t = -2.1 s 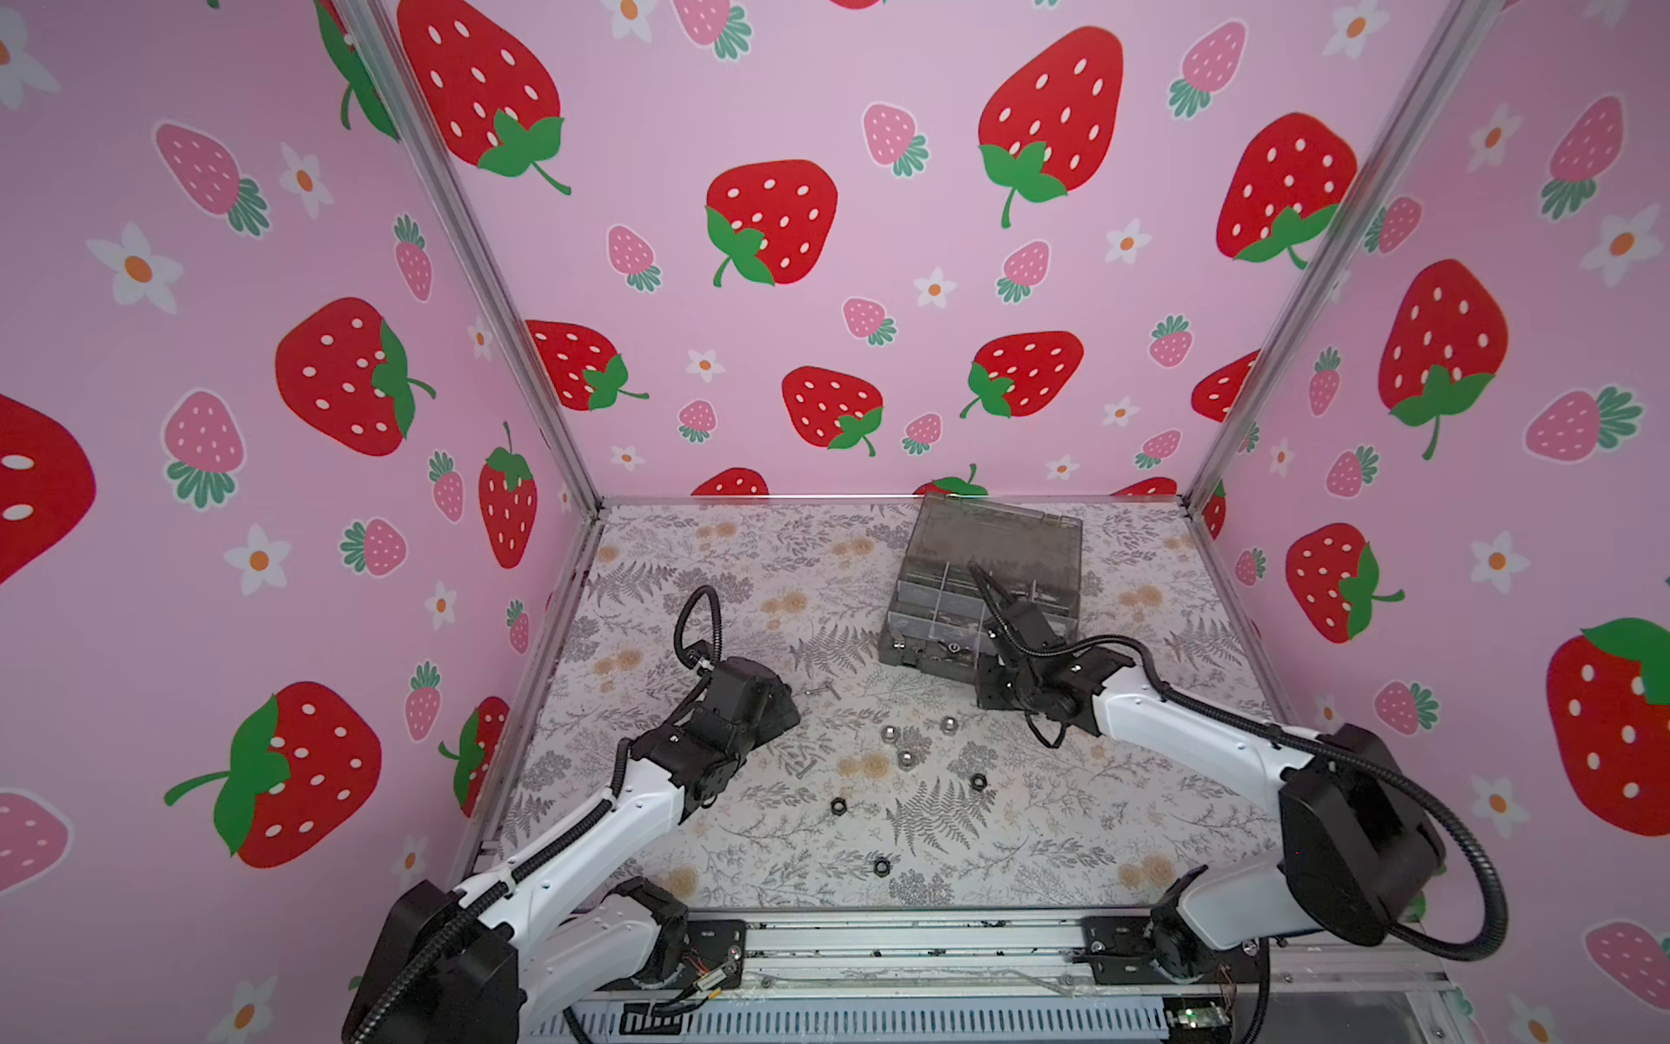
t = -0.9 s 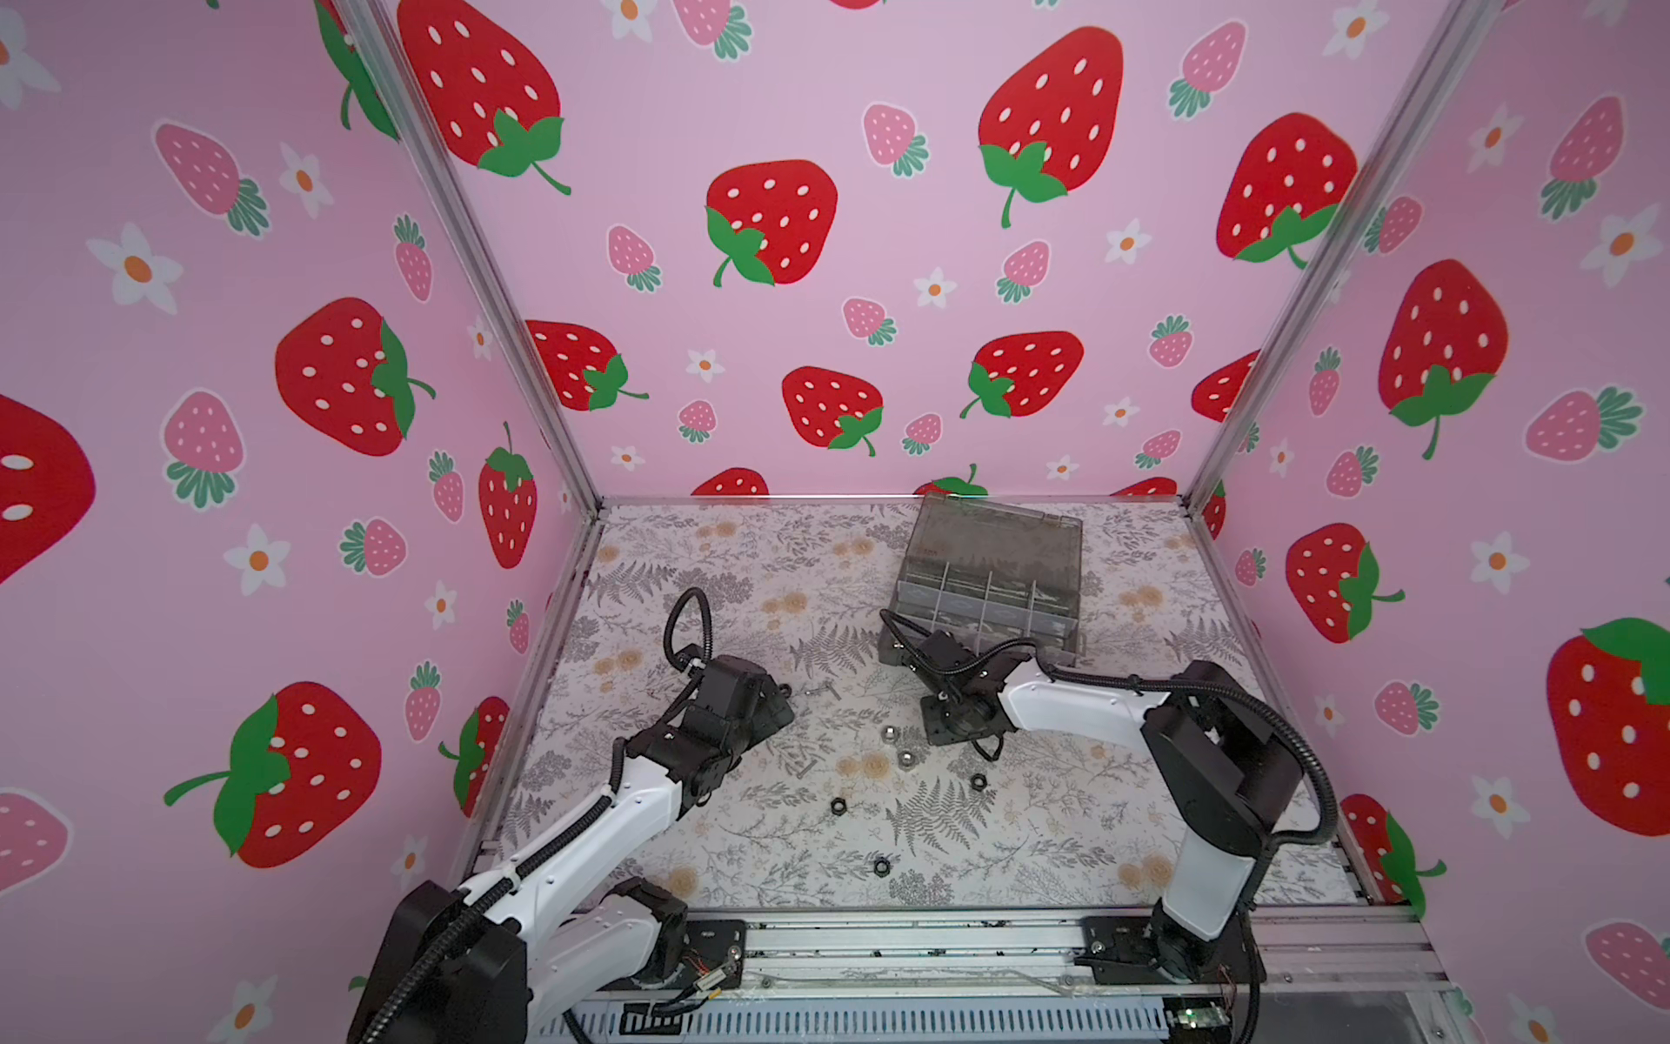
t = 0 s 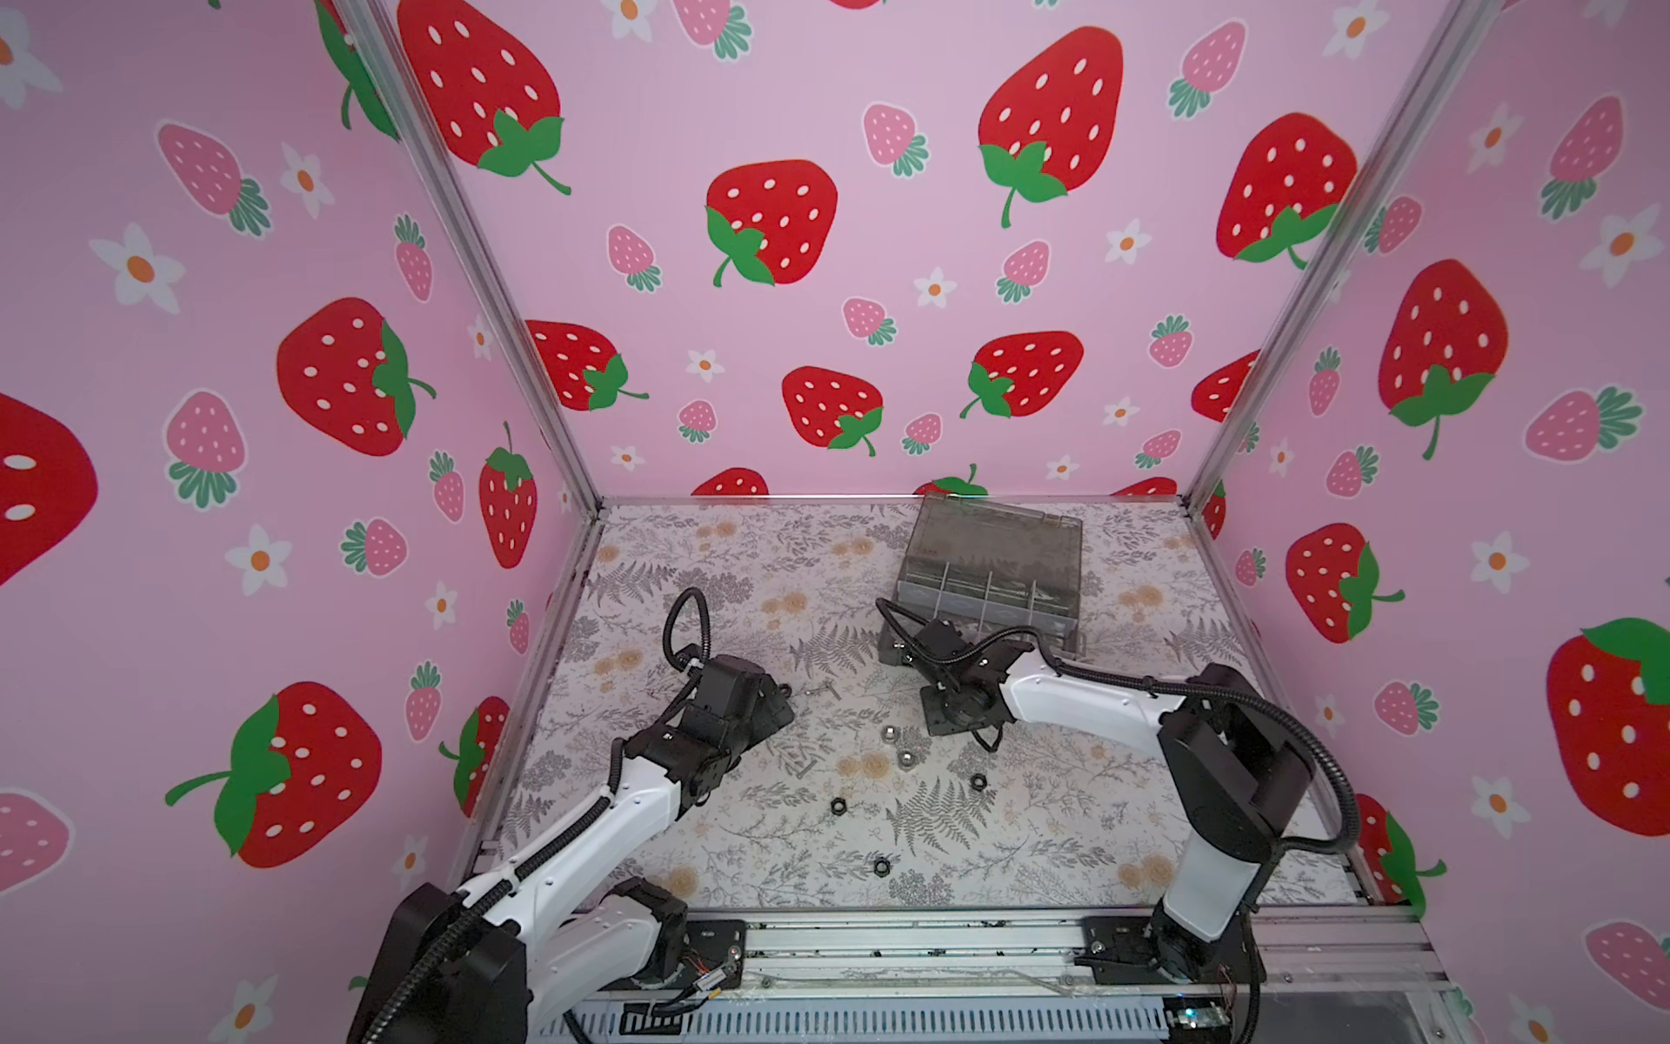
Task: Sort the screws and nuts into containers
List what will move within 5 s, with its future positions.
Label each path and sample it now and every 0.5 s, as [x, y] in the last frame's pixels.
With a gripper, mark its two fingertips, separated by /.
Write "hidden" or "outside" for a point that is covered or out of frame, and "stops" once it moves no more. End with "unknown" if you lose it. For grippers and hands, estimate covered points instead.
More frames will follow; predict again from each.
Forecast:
robot's right gripper: [941, 715]/[958, 712] [1007, 647]/[1024, 648] [1049, 628]/[1066, 630] [1047, 629]/[1070, 631] [1041, 605]/[1072, 609] [960, 652]/[992, 650] [879, 711]/[911, 701] [877, 739]/[907, 727] stops

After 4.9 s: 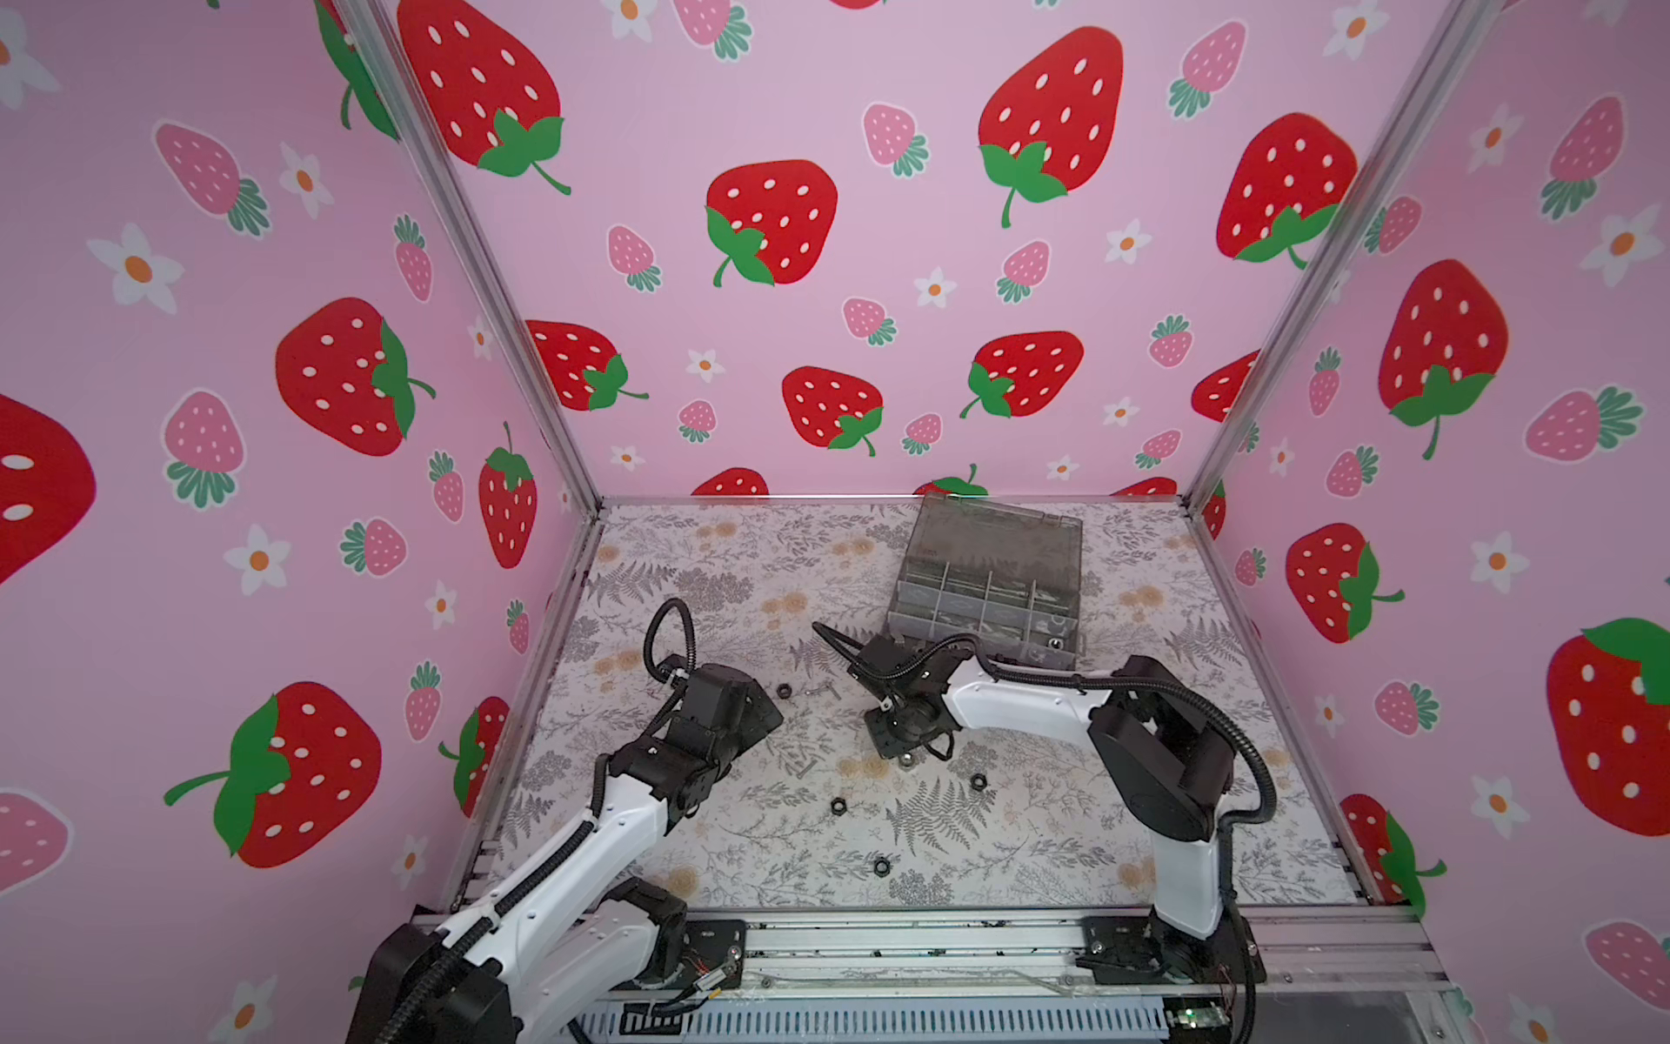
robot's right gripper: [880, 744]/[901, 735] [884, 742]/[899, 736] [902, 723]/[917, 717] [965, 655]/[982, 654] [1033, 617]/[1050, 618] [1048, 630]/[1065, 631] [1042, 616]/[1070, 619] [987, 634]/[1016, 634] [905, 735]/[935, 725] [890, 768]/[919, 756] [894, 765]/[913, 757]

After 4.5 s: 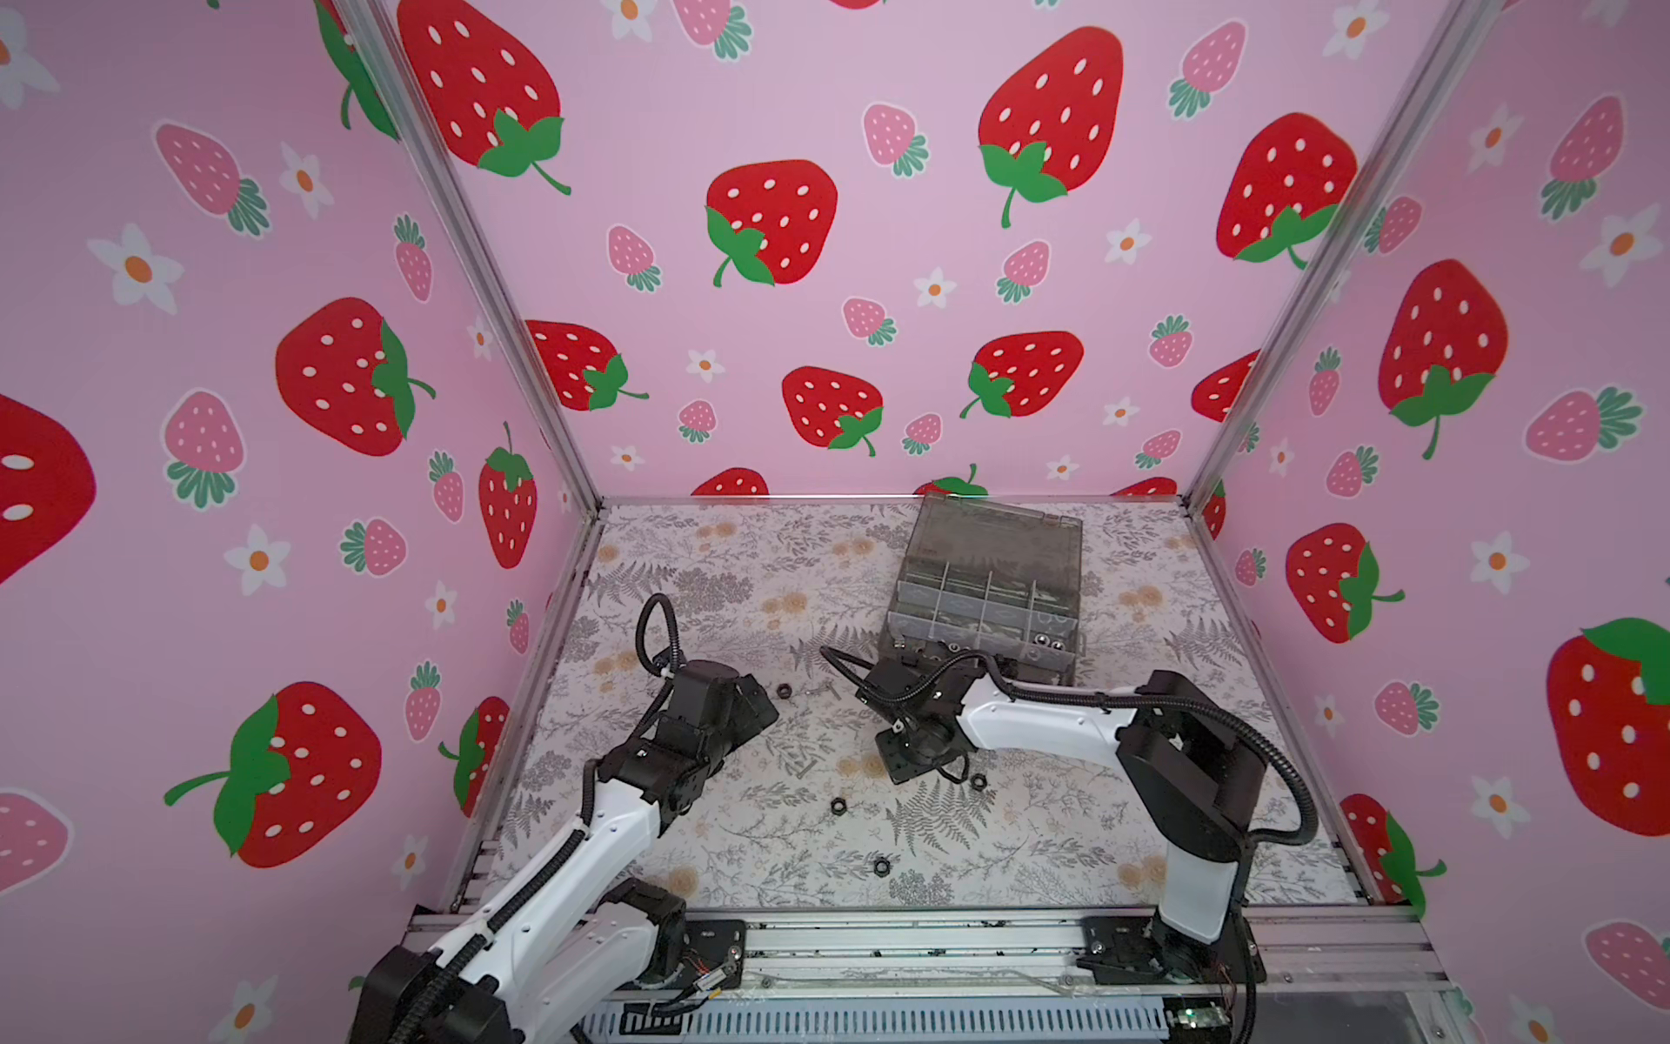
robot's right gripper: [890, 768]/[919, 756] [894, 765]/[913, 757] [895, 770]/[916, 761] [894, 774]/[915, 764] [894, 770]/[911, 762] [900, 761]/[917, 754] [941, 702]/[958, 698] [1030, 627]/[1048, 628] [1051, 620]/[1068, 622] stops

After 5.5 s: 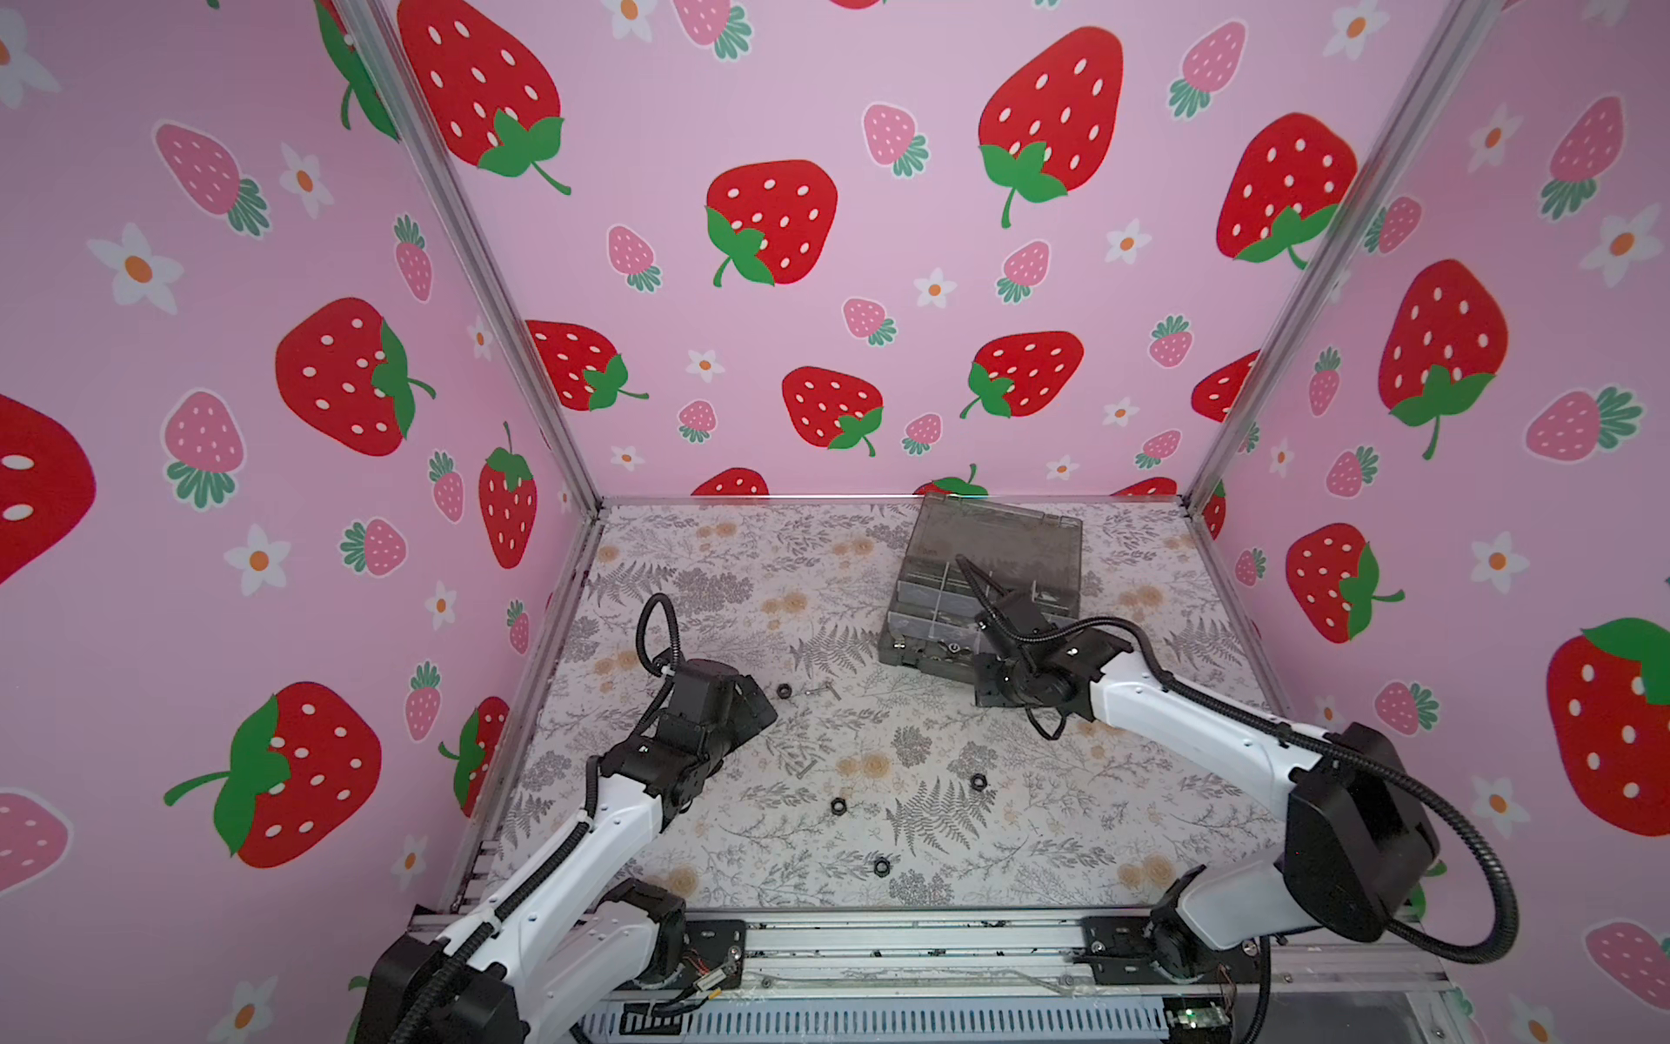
robot's right gripper: [977, 682]/[1013, 683] [949, 759]/[984, 757] [957, 792]/[992, 789] [962, 786]/[993, 784] [962, 785]/[984, 783] [966, 784]/[981, 783] [957, 751]/[972, 750] [982, 635]/[997, 636] [1005, 606]/[1019, 607] stops

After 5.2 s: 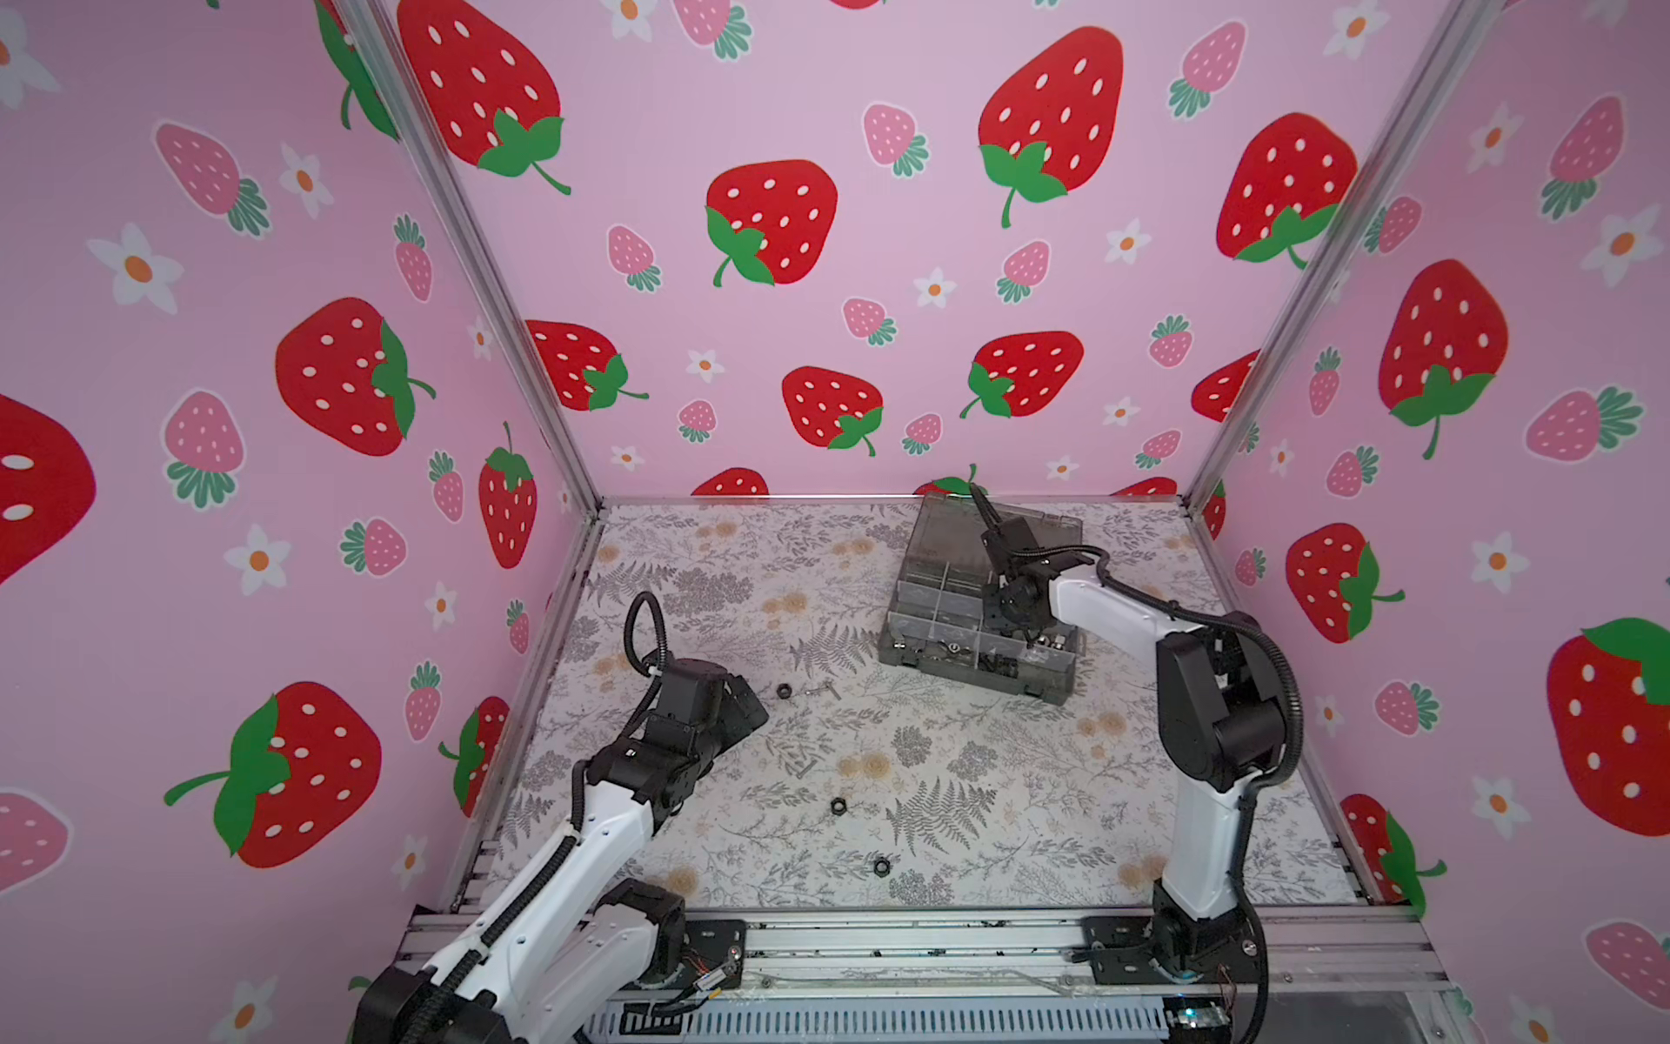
robot's right gripper: [998, 614]/[1022, 613] [983, 605]/[1011, 605] [895, 687]/[923, 680] [839, 758]/[864, 744] [822, 806]/[845, 786] [833, 818]/[852, 800] [838, 812]/[850, 801] [874, 768]/[887, 760] [953, 657]/[968, 654] [991, 619]/[1006, 619] [1004, 613]/[1018, 613]

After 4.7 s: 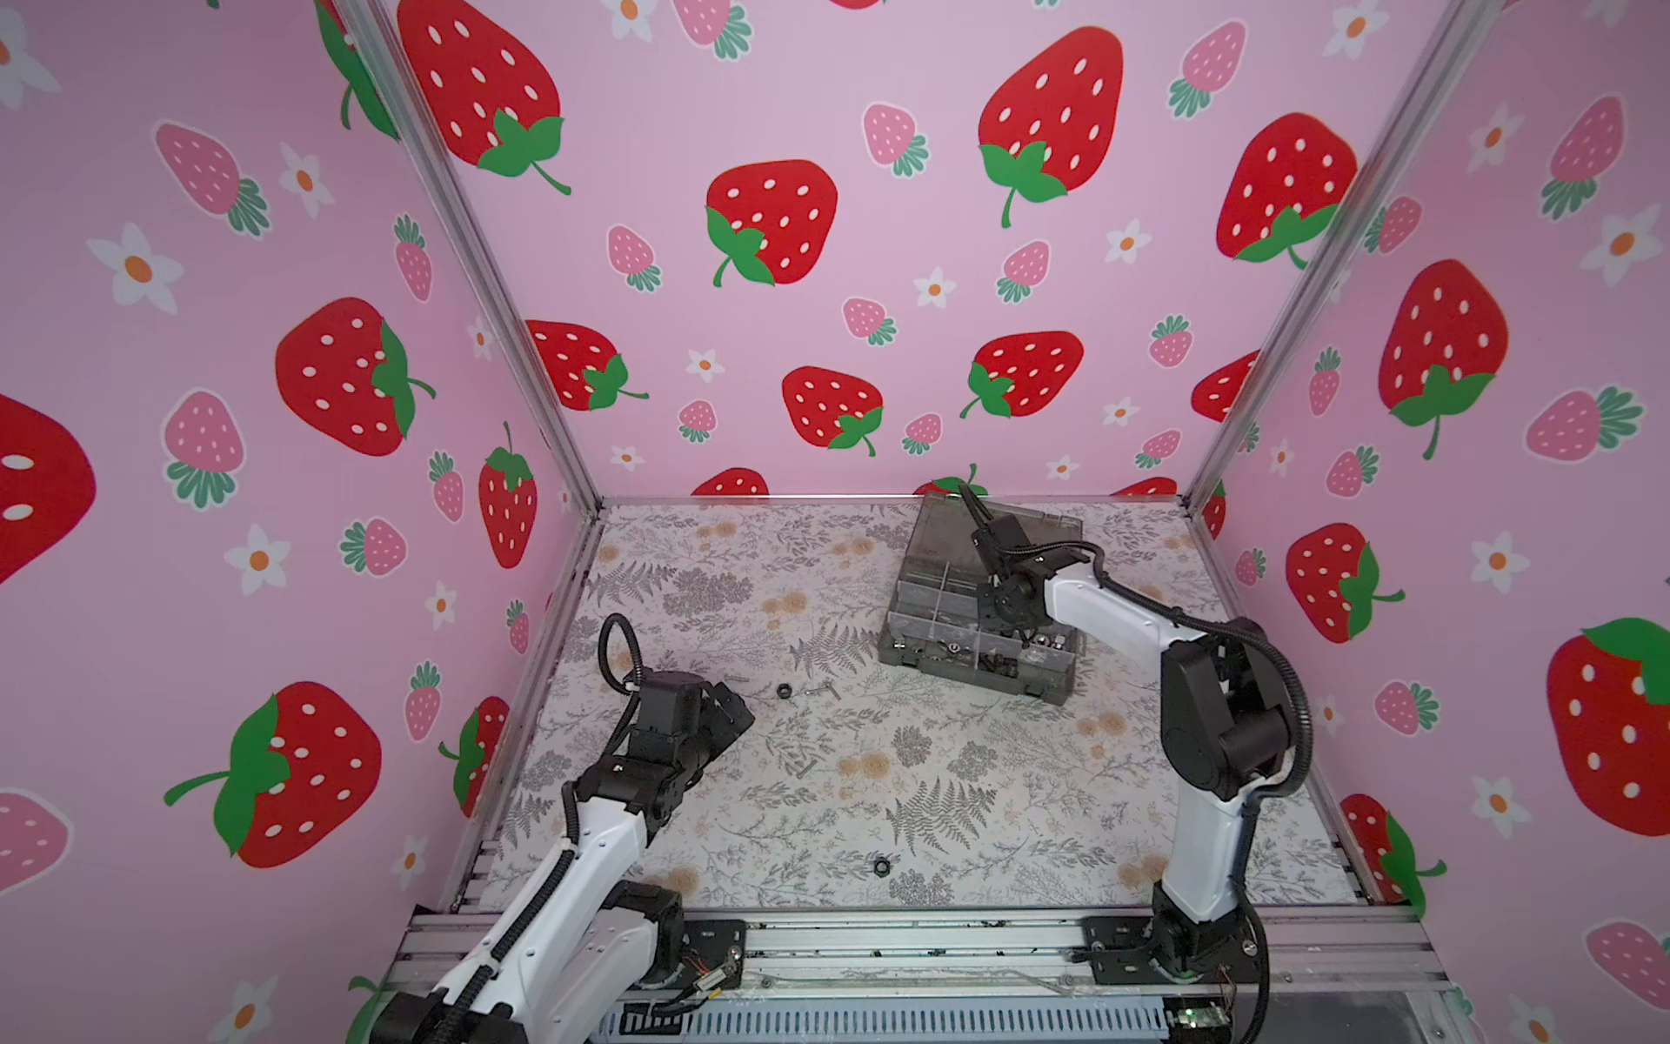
robot's right gripper: [999, 614]/[1014, 613] [1001, 613]/[1016, 612] [994, 614]/[1018, 613] [972, 620]/[1001, 618] [891, 730]/[921, 719] [867, 849]/[894, 826] [873, 874]/[898, 852] [874, 877]/[892, 860] [878, 876]/[892, 862] [889, 856]/[901, 845] [935, 727]/[950, 721]

